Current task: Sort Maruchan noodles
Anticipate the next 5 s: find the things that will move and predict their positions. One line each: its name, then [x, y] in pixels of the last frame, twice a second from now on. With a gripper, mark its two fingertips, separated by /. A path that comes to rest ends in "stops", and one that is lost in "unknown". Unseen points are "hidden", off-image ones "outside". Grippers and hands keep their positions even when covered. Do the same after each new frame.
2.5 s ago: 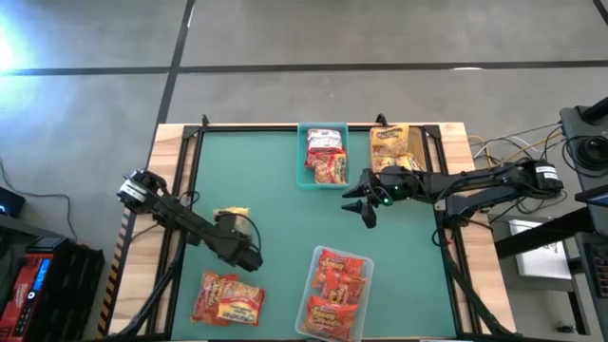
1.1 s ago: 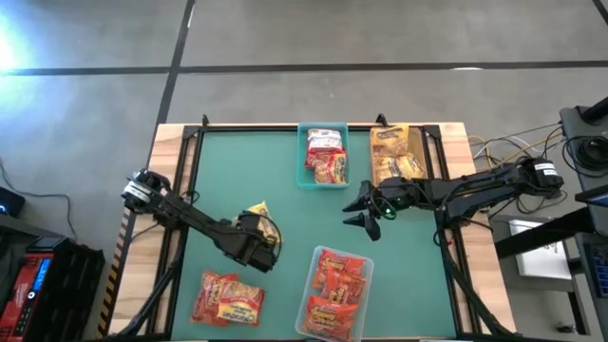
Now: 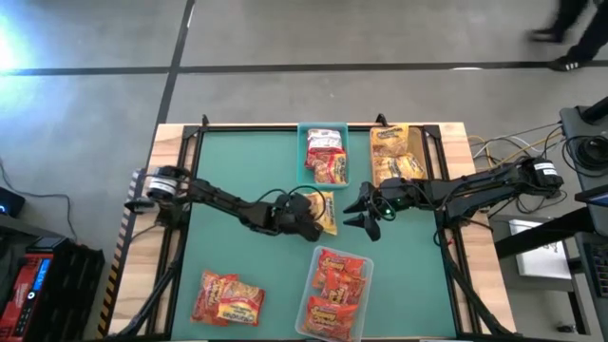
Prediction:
robot's left gripper: [313, 212]/[316, 214] [311, 208]/[315, 210] [302, 209]/[305, 212] [306, 213]/[310, 216] [303, 215]/[306, 217] [300, 216]/[303, 219] [297, 217]/[301, 219] [297, 215]/[300, 218] [295, 215]/[298, 218] [297, 214]/[300, 217] [290, 212]/[294, 215]
robot's right gripper: [344, 222]/[344, 213] [348, 221]/[349, 213] [351, 221]/[353, 213] [356, 219]/[360, 212] [356, 218]/[360, 211] [354, 225]/[358, 219] [338, 223]/[344, 213] [322, 214]/[329, 206] [314, 213]/[321, 205] stops

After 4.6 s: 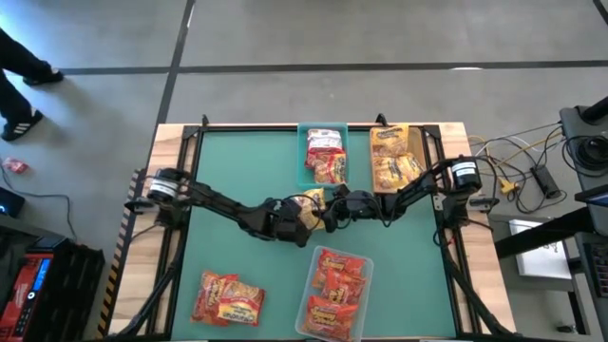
yellow noodle packet: [309, 209] [310, 212] [312, 215] [311, 218] [309, 220] [308, 220] [308, 218] [308, 216] [310, 220] stops
robot's left gripper: [297, 215]/[300, 217] [286, 211]/[289, 214] [281, 204]/[285, 207] [281, 206]/[285, 208] [281, 205]/[285, 207] [280, 205]/[284, 207] [280, 205]/[284, 207] [281, 206]/[285, 208] [298, 220]/[301, 223] [301, 235]/[303, 238] [302, 250]/[305, 253]

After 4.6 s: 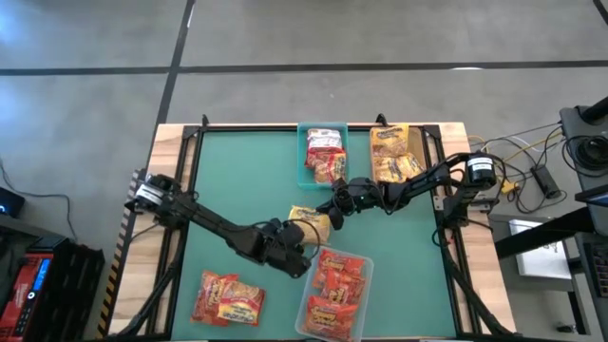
robot's left gripper: [303, 241]/[306, 244] [303, 244]/[306, 248] [301, 241]/[304, 245] [307, 234]/[310, 237] [296, 236]/[299, 239] [308, 231]/[311, 234] [293, 229]/[297, 232] [308, 235]/[312, 238] [307, 229]/[311, 231] [303, 234]/[307, 236] [303, 234]/[306, 237]
robot's right gripper: [317, 209]/[317, 209] [317, 211]/[317, 211] [319, 213]/[321, 209] [320, 213]/[321, 209] [319, 212]/[321, 207] [321, 208]/[323, 204] [320, 211]/[321, 206] [317, 215]/[317, 211] [330, 228]/[330, 224] [334, 219]/[335, 215] [332, 216]/[334, 209]

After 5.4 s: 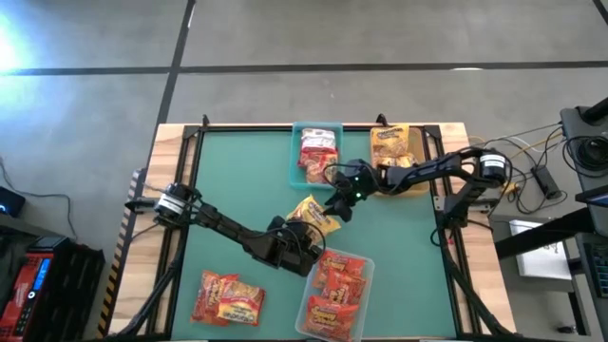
yellow noodle packet: [313, 219] [313, 219] [311, 219] [309, 221] [307, 222] [308, 217] [316, 194] [352, 149] [384, 137] [389, 140] [394, 142]
robot's left gripper: [303, 234]/[306, 237] [303, 234]/[306, 236] [303, 234]/[306, 236] [303, 234]/[306, 237] [302, 232]/[306, 236] [285, 213]/[289, 216] [273, 208]/[278, 210] stops
robot's right gripper: [323, 212]/[326, 204] [320, 216]/[322, 208] [321, 229]/[322, 221] [315, 229]/[316, 222] [314, 227]/[314, 223] [314, 223]/[315, 219] [317, 199]/[318, 196] [345, 153]/[349, 150] [387, 142]/[392, 139] [397, 152]/[404, 147] [389, 148]/[399, 141]

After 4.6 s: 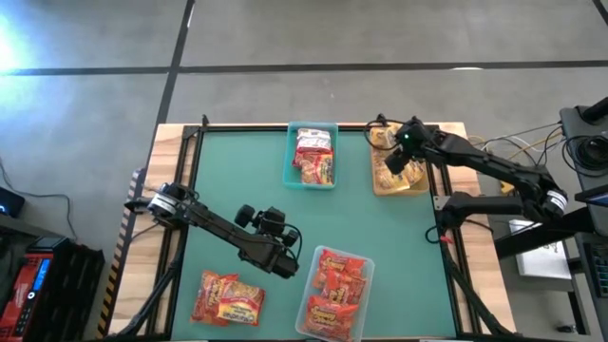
orange noodle packet: [214, 298] [214, 298] [214, 298] [215, 298] [217, 297] [238, 268] [265, 230] [280, 208] [294, 211] [318, 215] [321, 216]
red and yellow noodle packet: [241, 303] [241, 303] [241, 303] [243, 303] [246, 303] [260, 295] [277, 285] [288, 278] stops
robot's left gripper: [273, 208]/[278, 210] [274, 211]/[278, 213] [273, 267]/[275, 271] [205, 328]/[208, 332] [202, 318]/[206, 322] [239, 287]/[242, 291] [269, 226]/[272, 229] [273, 212]/[277, 215] [263, 208]/[266, 211] [299, 215]/[302, 218] [303, 211]/[306, 214]
robot's right gripper: [396, 153]/[405, 146] [377, 151]/[385, 144] [353, 185]/[355, 175] [351, 197]/[350, 186] [351, 197]/[351, 186] [351, 197]/[351, 186] [351, 197]/[351, 186] [355, 201]/[357, 192] [357, 214]/[358, 206] [356, 212]/[358, 204] [354, 209]/[358, 201]

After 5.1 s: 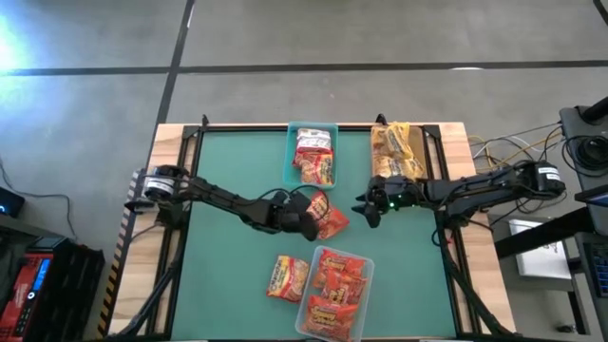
orange noodle packet: [322, 216] [322, 216] [320, 217] [319, 218] [317, 219] [315, 219] [314, 219] [314, 219] [314, 218] [317, 217] [329, 242]
robot's left gripper: [308, 211]/[311, 213] [314, 215]/[317, 219] [309, 220]/[312, 223] [308, 224]/[311, 227] [306, 225]/[309, 228] [305, 223]/[308, 227] [305, 221]/[308, 224] [305, 220]/[308, 223] [298, 218]/[302, 221] [282, 218]/[285, 220] [274, 216]/[278, 219]
robot's right gripper: [352, 210]/[356, 201] [349, 208]/[353, 200] [346, 217]/[349, 208] [338, 218]/[342, 208] [328, 216]/[332, 208] [321, 218]/[325, 210] [322, 218]/[324, 212] [323, 215]/[323, 214] [324, 212]/[324, 212] [326, 211]/[326, 211] [335, 229]/[335, 229]

